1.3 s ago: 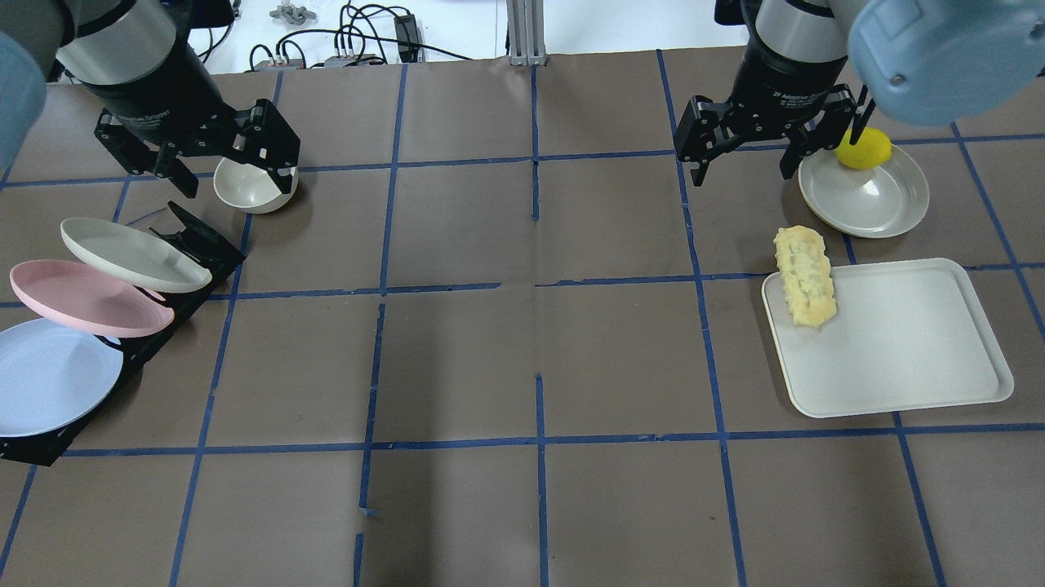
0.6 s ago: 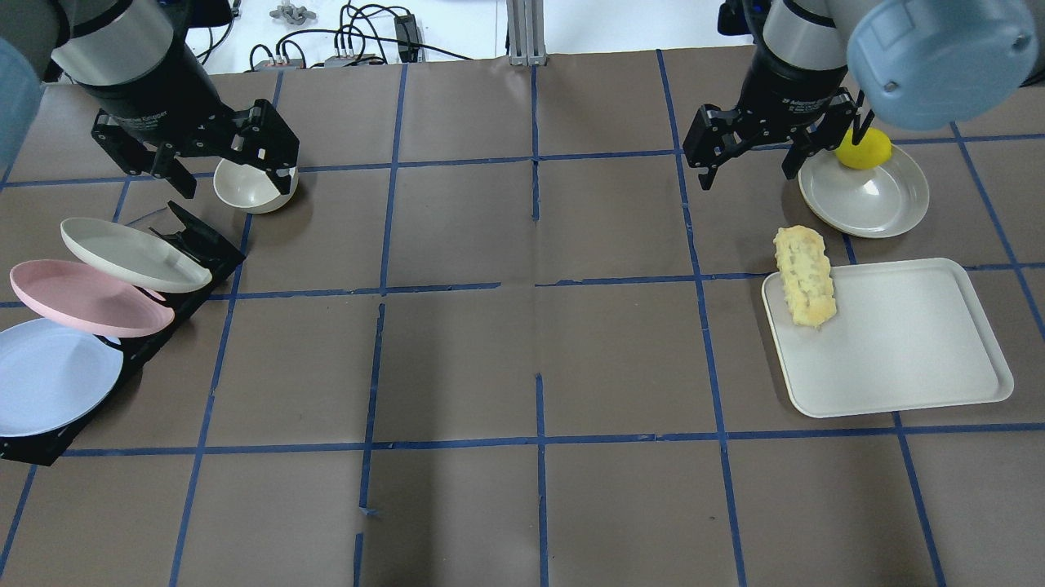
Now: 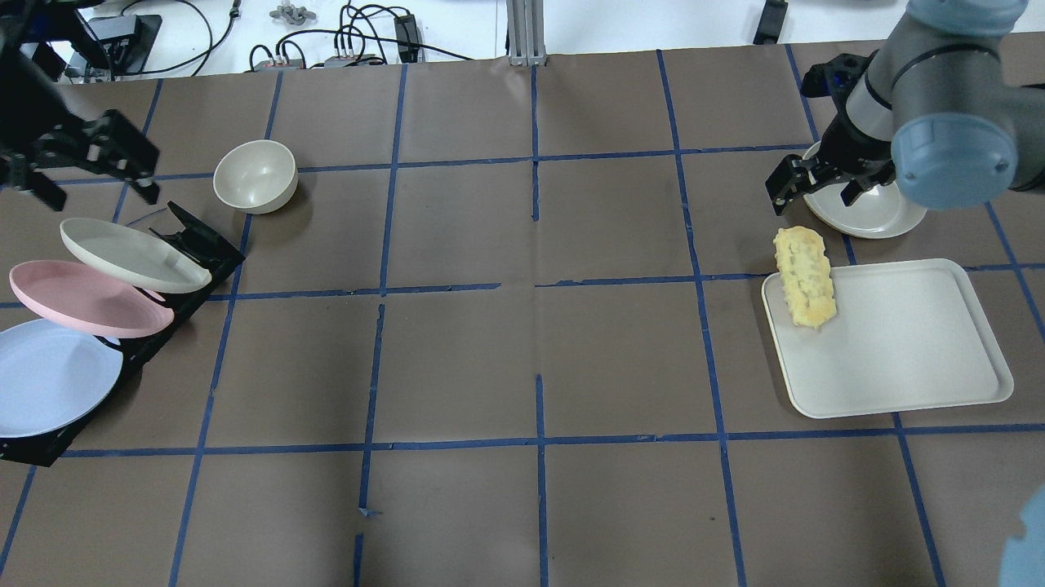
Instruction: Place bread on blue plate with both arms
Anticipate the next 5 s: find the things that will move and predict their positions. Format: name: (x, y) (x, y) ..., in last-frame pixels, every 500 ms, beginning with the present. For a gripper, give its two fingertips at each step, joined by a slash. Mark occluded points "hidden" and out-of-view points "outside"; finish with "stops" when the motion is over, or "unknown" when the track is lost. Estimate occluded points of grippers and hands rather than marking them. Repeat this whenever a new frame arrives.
long yellow bread: (805, 276) (805, 276) (805, 276) (805, 276) (815, 270) (825, 265) (764, 262) (704, 259) (702, 256) (699, 256) (732, 247)
blue plate: (44, 377) (44, 377) (44, 377) (44, 377) (44, 377) (44, 377) (48, 379) (51, 381) (34, 377) (6, 386) (65, 348)
robot's left gripper: (65, 207)/(153, 200) outside outside outside outside outside outside outside outside outside outside
robot's right gripper: (780, 205)/(843, 196) (779, 228)/(837, 220) (776, 246)/(832, 239) (775, 260)/(828, 254) (800, 252)/(813, 251) (818, 238)/(826, 238) (738, 232)/(747, 232) (692, 226)/(701, 226) (691, 223)/(701, 223) (688, 224)/(697, 224) (722, 218)/(731, 218)

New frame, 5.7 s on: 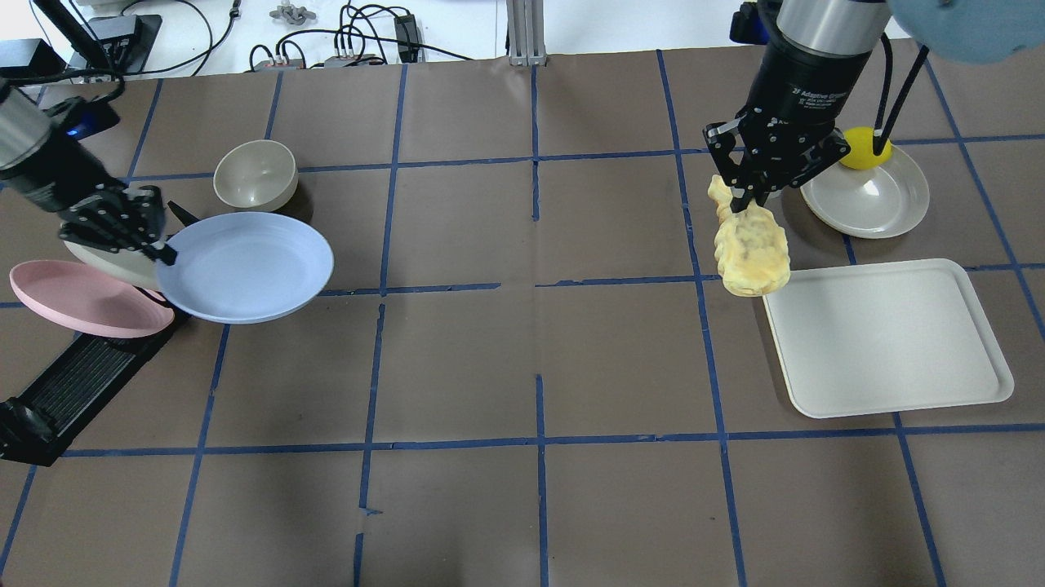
long yellow bread: (749, 241) (748, 241) (748, 241) (746, 241) (711, 236) (576, 231) (529, 235) (537, 234) stops
blue plate: (245, 267) (392, 233) (483, 238) (520, 248) (529, 251) stops
robot's left gripper: (166, 265)/(170, 264) (327, 233)/(331, 231) (425, 240)/(429, 239) (461, 252)/(470, 248) (335, 233)/(386, 212) (200, 237)/(277, 217) (228, 209)/(312, 201) (181, 210)/(268, 197) (172, 217)/(260, 205) stops
robot's right gripper: (738, 213)/(748, 213) (737, 212)/(747, 212) (735, 212)/(747, 213) (735, 213)/(746, 214) (701, 207)/(712, 208) (546, 199)/(555, 199) (526, 210)/(534, 210) (530, 222)/(542, 221) (517, 173)/(570, 171) (644, 113)/(713, 111) (757, 133)/(838, 130)

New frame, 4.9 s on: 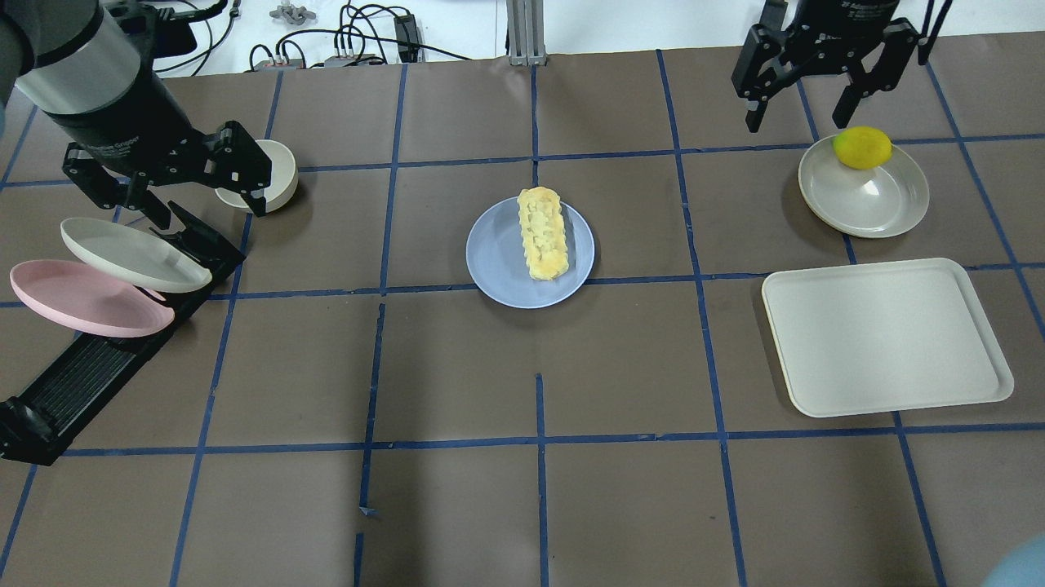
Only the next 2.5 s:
robot's left gripper: (171, 224)/(260, 212) (171, 224)/(260, 211) (177, 225)/(265, 213) (196, 231)/(284, 222) stops
robot's right gripper: (754, 128)/(833, 124) (758, 185)/(848, 184) (721, 198)/(813, 201) (708, 213)/(798, 219) (705, 210)/(794, 216) (703, 208)/(792, 213)

